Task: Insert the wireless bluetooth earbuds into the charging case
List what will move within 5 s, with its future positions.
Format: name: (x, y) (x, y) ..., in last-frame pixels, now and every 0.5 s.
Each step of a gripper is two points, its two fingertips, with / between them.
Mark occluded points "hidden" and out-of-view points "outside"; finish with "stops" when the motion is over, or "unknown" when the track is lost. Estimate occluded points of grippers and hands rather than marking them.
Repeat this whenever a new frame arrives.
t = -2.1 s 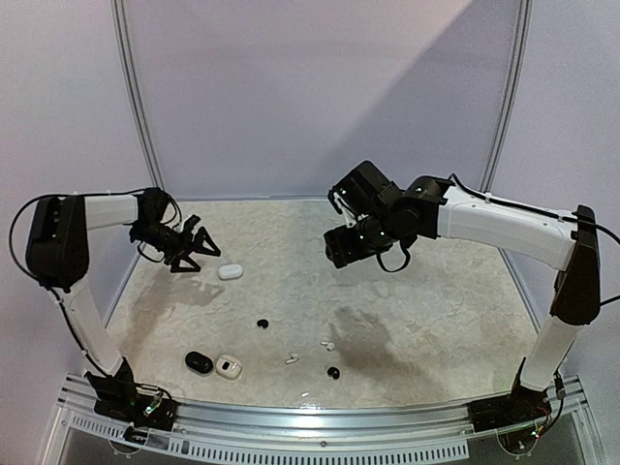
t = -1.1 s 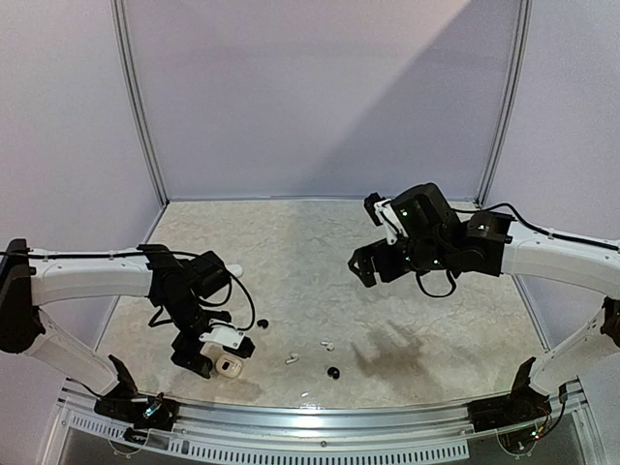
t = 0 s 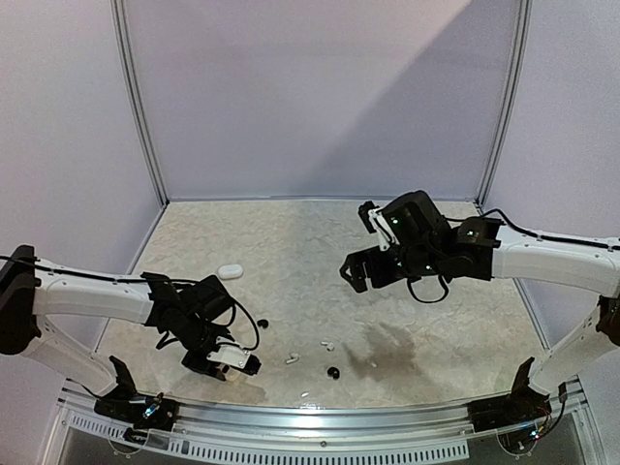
cream-white charging case with dark button: (229, 368) (232, 357) hidden hidden hidden (271, 234) (271, 197) (261, 191) (258, 197) stops
robot's left gripper: (232, 362)/(224, 379) (245, 313)/(241, 334) (252, 272)/(252, 296) (259, 260)/(259, 284) (262, 236)/(264, 260) (228, 195)/(241, 238) (249, 211)/(247, 232) (257, 203)/(252, 218) (256, 210)/(254, 216) (258, 207)/(253, 225) (256, 207)/(255, 216)
robot's right gripper: (341, 273)/(378, 260) (300, 250)/(333, 240) (256, 272)/(278, 264) (253, 271)/(265, 269) (254, 250)/(260, 251) (265, 238)/(270, 237) (268, 199)/(269, 191) (253, 201)/(255, 190) (254, 206)/(256, 195) (255, 203)/(258, 192) (256, 211)/(258, 200)

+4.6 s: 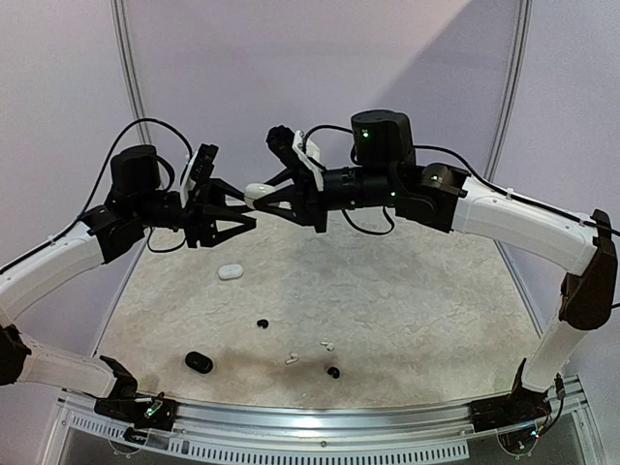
cream-white charging case with dark button: (262, 197) (260, 201) (258, 205) (256, 213) (254, 223) (255, 229) (258, 235) (259, 234) (256, 235) (252, 238) (253, 241)
robot's left gripper: (258, 205)/(254, 223) (256, 207)/(255, 215) (253, 208)/(252, 217) (247, 216)/(247, 226) (245, 222)/(244, 234) (245, 231)/(244, 242) (250, 239)/(249, 248) (254, 242)/(254, 249) (246, 242)/(248, 248) (244, 248)/(247, 255) (246, 250)/(248, 258)
robot's right gripper: (256, 205)/(258, 195) (256, 211)/(258, 200) (254, 216)/(261, 190) (255, 223)/(264, 199) (255, 226)/(264, 203) (258, 218)/(268, 197) (257, 218)/(268, 197) (271, 186)/(292, 174) (335, 261)/(356, 261) (313, 333)/(336, 326) (322, 341)/(339, 334)

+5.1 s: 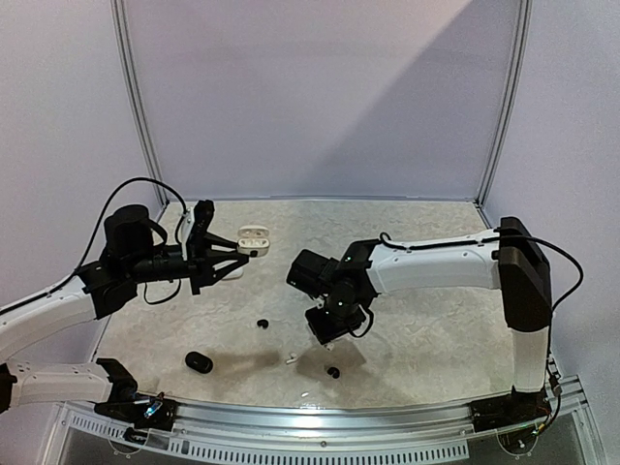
white stemmed earbud: (293, 358) (293, 358) (293, 358) hidden hidden hidden (293, 361) hidden hidden hidden (272, 197)
robot's right gripper: (319, 338)/(336, 331) (282, 334)/(298, 327) (283, 353)/(300, 343) (288, 360)/(304, 349) (293, 363)/(308, 350) (287, 361)/(301, 349) (292, 356)/(298, 351) (293, 358)/(300, 352) (295, 354)/(300, 350) (306, 261)/(312, 257) (273, 202)/(280, 195)

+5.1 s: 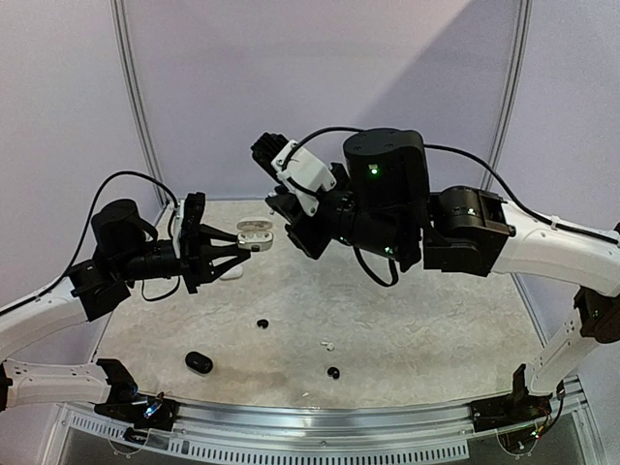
cream-white charging case with dark button: (255, 235) (255, 233) (255, 232) (255, 232) (256, 232) (256, 230) (256, 228) (257, 226) (257, 226) (257, 225) (254, 187)
white stemmed earbud: (272, 197) hidden hidden hidden hidden hidden hidden hidden (375, 346) stops
robot's left gripper: (248, 244)/(249, 253) (249, 241)/(250, 249) (249, 240)/(250, 248) (249, 240)/(250, 248) (249, 240)/(250, 248) (249, 239)/(250, 246) (248, 236)/(250, 244) (248, 235)/(250, 243) (248, 236)/(250, 243) (248, 234)/(250, 242) (254, 202)/(254, 209)
robot's right gripper: (268, 202)/(274, 194) (253, 225)/(258, 217) (260, 222)/(264, 213) (261, 222)/(266, 213) (262, 225)/(266, 217) (259, 221)/(263, 212) (318, 195)/(324, 189) (378, 324)/(384, 322) (370, 344)/(380, 340) (348, 318)/(378, 304) (298, 202)/(321, 178)

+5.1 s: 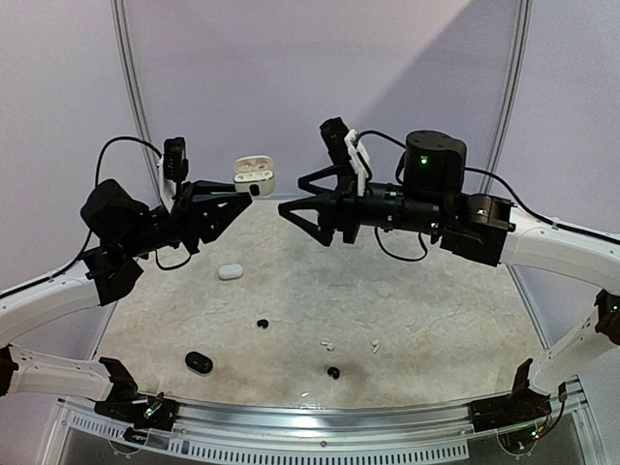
cream-white charging case with dark button: (254, 176) (251, 173) (251, 173) (251, 174) (251, 174) (250, 180) (249, 183) (245, 191) (243, 199) stops
robot's left gripper: (249, 190)/(249, 196) (247, 187)/(246, 193) (247, 187)/(246, 193) (247, 187)/(246, 193) (247, 188)/(246, 194) (248, 191)/(248, 199) (246, 190)/(246, 196) (242, 205)/(245, 211) (238, 208)/(242, 215) stops
robot's right gripper: (281, 209)/(300, 183) (266, 200)/(278, 179) (261, 200)/(268, 184) (258, 189)/(262, 179) (257, 192)/(261, 184) (257, 201)/(261, 192) (259, 210)/(270, 190) (370, 253)/(396, 254) (373, 323)/(392, 324) (368, 343)/(381, 344) (371, 345)/(381, 345)

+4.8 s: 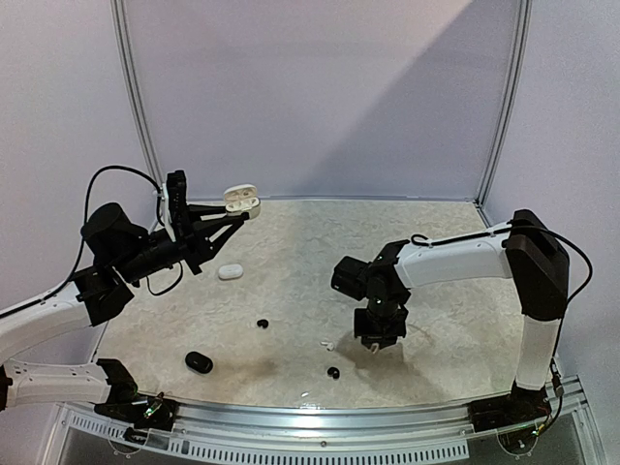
white stemmed earbud: (375, 346) (375, 346) (384, 348) (385, 346) (384, 346) hidden (251, 155) (250, 168) (250, 179) (252, 184) (253, 187)
robot's right gripper: (371, 345)/(381, 345) (371, 345)/(382, 344) (380, 347)/(395, 344) (377, 346)/(390, 343) (379, 346)/(385, 344) (344, 277)/(350, 275) (264, 163)/(272, 158) (245, 174)/(251, 168) (247, 185)/(253, 178) (250, 192)/(256, 185) (250, 194)/(256, 187)

